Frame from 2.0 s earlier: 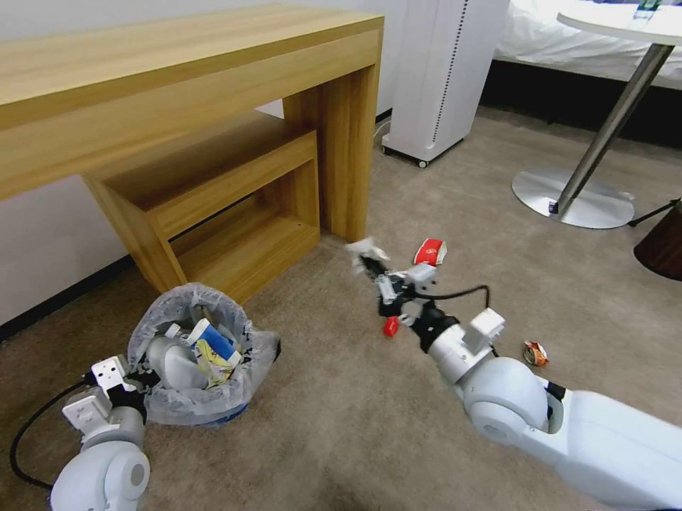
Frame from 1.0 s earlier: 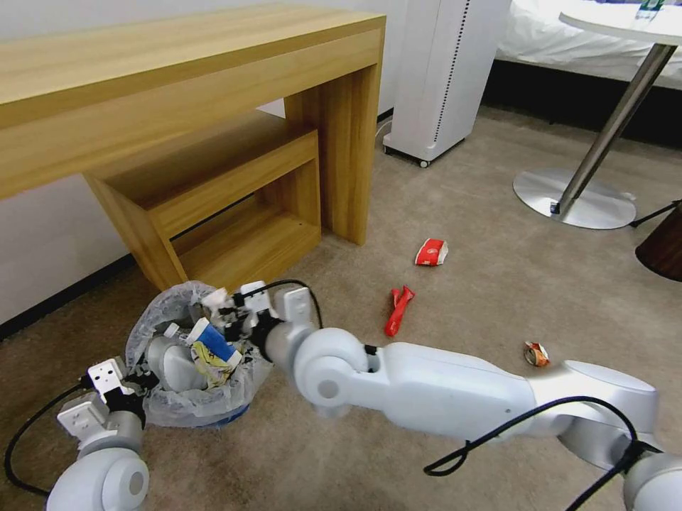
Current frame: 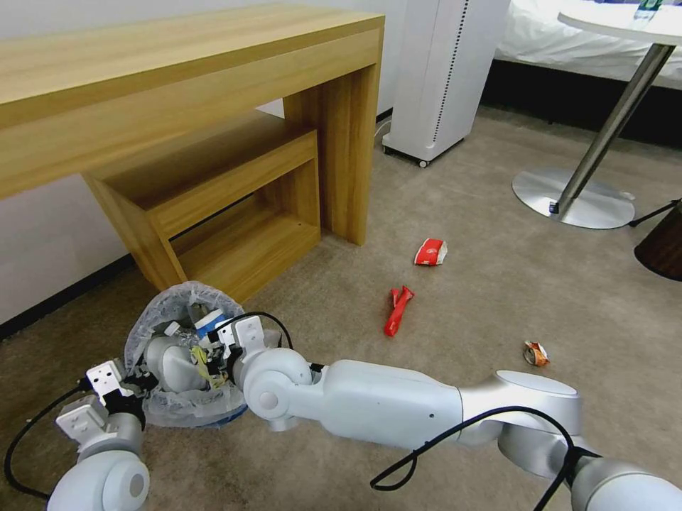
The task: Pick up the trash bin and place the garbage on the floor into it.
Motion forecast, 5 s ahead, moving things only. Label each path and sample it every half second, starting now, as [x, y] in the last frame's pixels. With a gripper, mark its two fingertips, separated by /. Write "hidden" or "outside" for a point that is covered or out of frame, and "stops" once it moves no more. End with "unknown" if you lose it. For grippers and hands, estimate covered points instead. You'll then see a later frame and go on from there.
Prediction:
blue trash bin with plastic liner: [196, 358] [197, 359] [198, 360] [194, 362] [193, 360] [197, 359] [200, 363] [203, 368] [205, 372] [213, 380] [219, 386]
crumpled white tissue: hidden hidden [216, 347] [216, 351] [214, 348] [218, 348] [221, 353] [225, 359] [228, 362] [234, 371] [240, 375]
long red wrapper: [397, 311] [397, 311] [397, 311] [397, 311] [397, 311] [397, 311] [397, 311] [389, 310] [351, 307] [331, 306] [331, 306]
crushed orange can: [535, 353] [535, 353] [535, 353] [535, 353] [535, 353] [535, 353] [535, 353] [526, 348] [482, 328] [459, 318] [459, 318]
robot's left gripper: [141, 356]/[141, 356] [141, 356]/[142, 356] [141, 357]/[141, 357] [137, 360]/[138, 360] [135, 358]/[136, 358] [139, 356]/[140, 356] [139, 357]/[140, 357] [147, 363]/[147, 363] [149, 366]/[149, 366] [151, 367]/[151, 367] [168, 372]/[168, 371]
robot's right gripper: [212, 349]/[212, 349] [227, 340]/[206, 348] [244, 279]/[198, 294] [343, 221]/[300, 225] [493, 182]/[446, 174] [589, 251]/[532, 237] [591, 291]/[535, 275] [595, 295]/[538, 278] [596, 297]/[540, 279] [588, 295]/[532, 279] [591, 287]/[534, 273]

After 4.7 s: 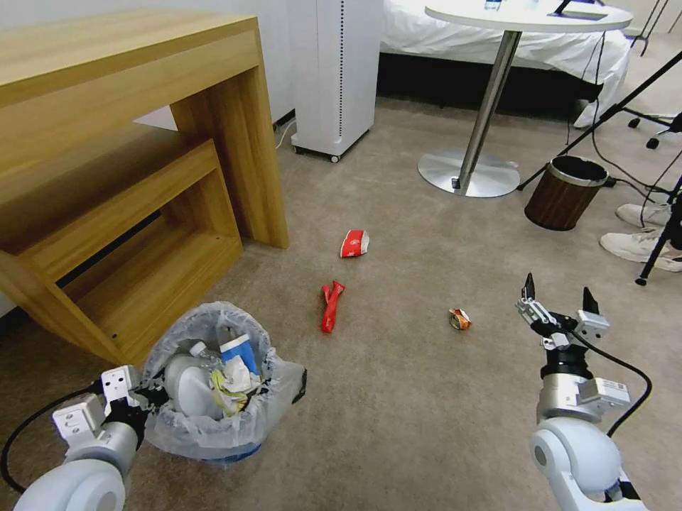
long red wrapper: [331, 306] [331, 306] [331, 306] [331, 307] [330, 315] [329, 331] [330, 350] [330, 372] [329, 387] stops
crushed orange can: [459, 318] [459, 318] [459, 318] [459, 320] [461, 328] [467, 345] [475, 366] [483, 389] [487, 406] stops
robot's right gripper: [589, 291]/[532, 276] [592, 286]/[535, 272] [593, 288]/[535, 273] [592, 290]/[534, 276] [593, 291]/[535, 277] [588, 291]/[530, 277] [585, 292]/[528, 279] [583, 291]/[526, 278] [575, 291]/[519, 278] [513, 310]/[471, 293] [399, 325]/[366, 309]

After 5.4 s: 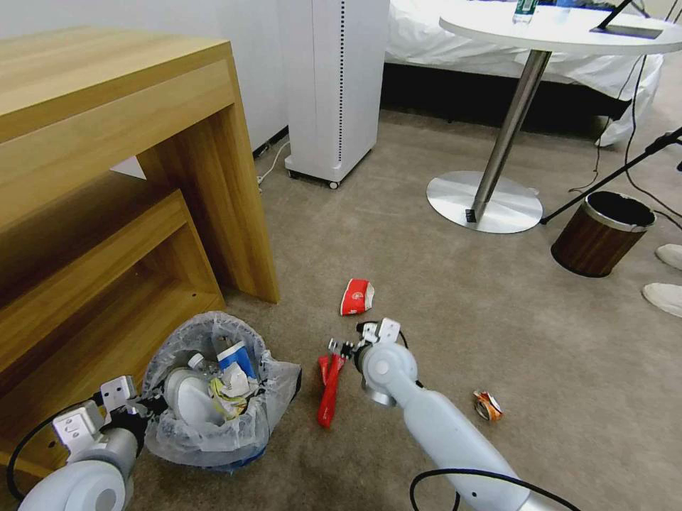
blue trash bin with plastic liner: [216, 395] [215, 394] [215, 394] [216, 393] [217, 391] [220, 389] [224, 384] stops
long red wrapper: [329, 387] [329, 387] [329, 387] [330, 386] [337, 357] [335, 260] [238, 251] [178, 308] [189, 325] [200, 342] [201, 354]
robot's left gripper: [161, 384]/[161, 384] [159, 384]/[160, 384] [160, 383]/[160, 383] [161, 384]/[161, 384] [160, 383]/[161, 383] [163, 378]/[163, 378] [167, 373]/[167, 373] [167, 370]/[167, 370] [172, 368]/[172, 367] [173, 368]/[174, 368] [166, 369]/[166, 368]
robot's right gripper: [365, 359]/[331, 345] [346, 383]/[311, 374] [343, 392]/[317, 387] [334, 392]/[326, 391] [338, 374]/[338, 374] [344, 258]/[343, 258] [249, 268]/[249, 268] [194, 336]/[194, 336] [223, 357]/[223, 357] [234, 346]/[225, 356] [247, 320]/[215, 351]

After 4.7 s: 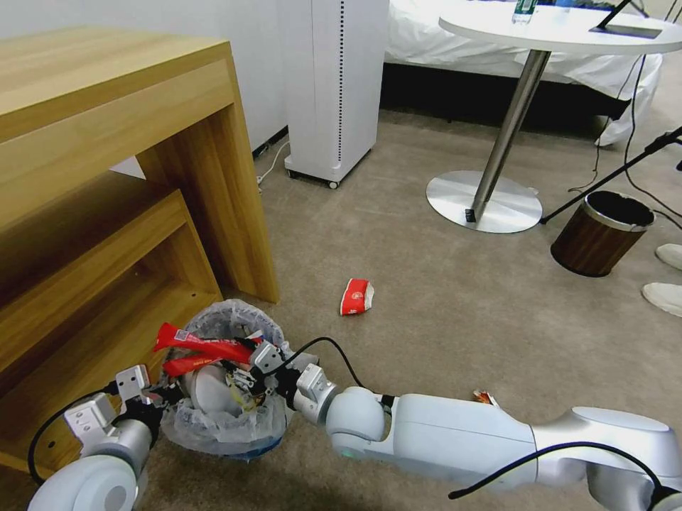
blue trash bin with plastic liner: [231, 382] [224, 381] [223, 384] [216, 386] [219, 388] [219, 392] [217, 395] [214, 395] stops
crumpled white tissue: hidden hidden [242, 374] [228, 375] [231, 376] [231, 380] [228, 383] [225, 382] stops
long red wrapper: [205, 349] [198, 357] [198, 359] [196, 362] [199, 362] [200, 366] [197, 368] [194, 368] stops
crushed orange can: [487, 406] [487, 406] [487, 406] hidden [487, 406] [484, 403] [464, 393] [435, 380] [436, 390] [438, 405] [440, 411]
robot's left gripper: [173, 368]/[174, 367] [168, 368]/[168, 368] [166, 370]/[167, 370] [159, 373]/[159, 373] [161, 373]/[161, 373] [163, 376]/[163, 376] [160, 378]/[161, 378] [157, 378]/[157, 378] stops
robot's right gripper: [237, 339]/[220, 358] [247, 320]/[210, 357] [241, 300]/[200, 338] [318, 218]/[274, 236] [442, 205]/[399, 204] [525, 250]/[476, 241] [537, 260]/[487, 250] [532, 265]/[482, 255] [525, 270]/[476, 262] [520, 272]/[471, 265] [457, 346]/[417, 339]

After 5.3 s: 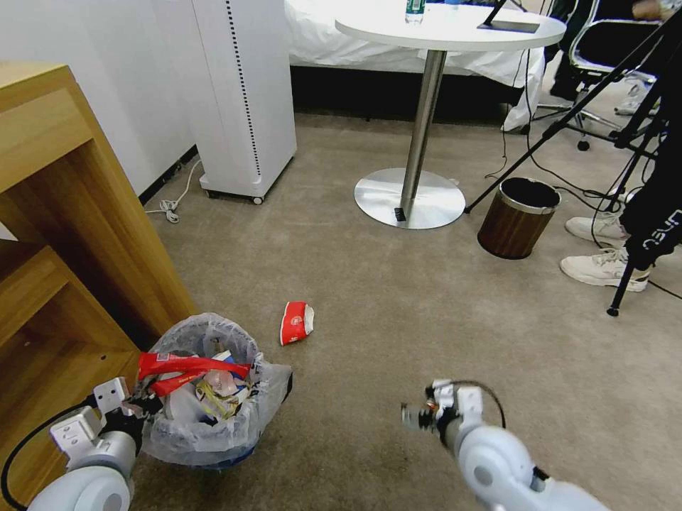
blue trash bin with plastic liner: [211, 395] [210, 396] [209, 396] [214, 392] [215, 390] [221, 387] [223, 385] [225, 383] [223, 383] stops
crumpled white tissue: [221, 382] [218, 383] [217, 383] [222, 379] [224, 378] [229, 376] [231, 374] [233, 373] [232, 373] hidden hidden
long red wrapper: [189, 370] [185, 374] [184, 373] [191, 368] [193, 366] [197, 364] stops
crushed orange can: [441, 414] [441, 414] [441, 414] [441, 414] [442, 412] [442, 408] [443, 399] [428, 374] [344, 285] [283, 290] [235, 358]
robot's left gripper: [152, 382]/[153, 382] [150, 385]/[150, 385] [148, 384]/[149, 384] [154, 381]/[154, 380] [157, 378]/[157, 378] [162, 375]/[162, 375] [167, 370]/[167, 370] stops
robot's right gripper: [443, 411]/[401, 412] [479, 445]/[440, 463] [474, 411]/[439, 432] [472, 408]/[439, 427] [471, 402]/[442, 419] [459, 399]/[436, 413] [451, 402]/[445, 405] [436, 377]/[431, 379] [365, 267]/[360, 269] [258, 282]/[253, 286] [225, 358]/[221, 361]

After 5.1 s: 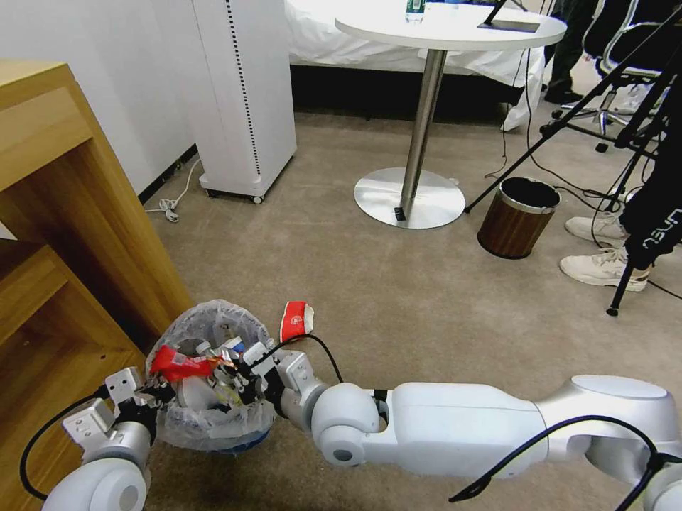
blue trash bin with plastic liner: [218, 380] [220, 381] [220, 382] [214, 382] [201, 385] [198, 389] [203, 390] [209, 401] [218, 419] [220, 431] [220, 429]
long red wrapper: [198, 365] [202, 364] [204, 363] [197, 364] [185, 366] [182, 369] [186, 368] [194, 375] [206, 390] [212, 403] [210, 401]
crushed orange can: [226, 372] [233, 377] [238, 383] [234, 385] [222, 387] [220, 390] [224, 391] [230, 401] [240, 421] [244, 436] [243, 433]
robot's left gripper: [164, 369]/[165, 369] [165, 373]/[166, 372] [167, 373]/[167, 373] [154, 372]/[155, 372] [140, 375]/[140, 375] [138, 376]/[138, 376] [142, 376]/[143, 376] [149, 380]/[149, 380] [164, 400]/[165, 400] stops
robot's right gripper: [232, 364]/[227, 368] [247, 356]/[236, 364] [253, 334]/[218, 360] [333, 210]/[289, 222] [498, 186]/[451, 180] [566, 230]/[509, 221] [575, 250]/[518, 240] [569, 249]/[513, 240] [559, 247]/[504, 240] [560, 259]/[505, 251] [558, 258]/[503, 251]

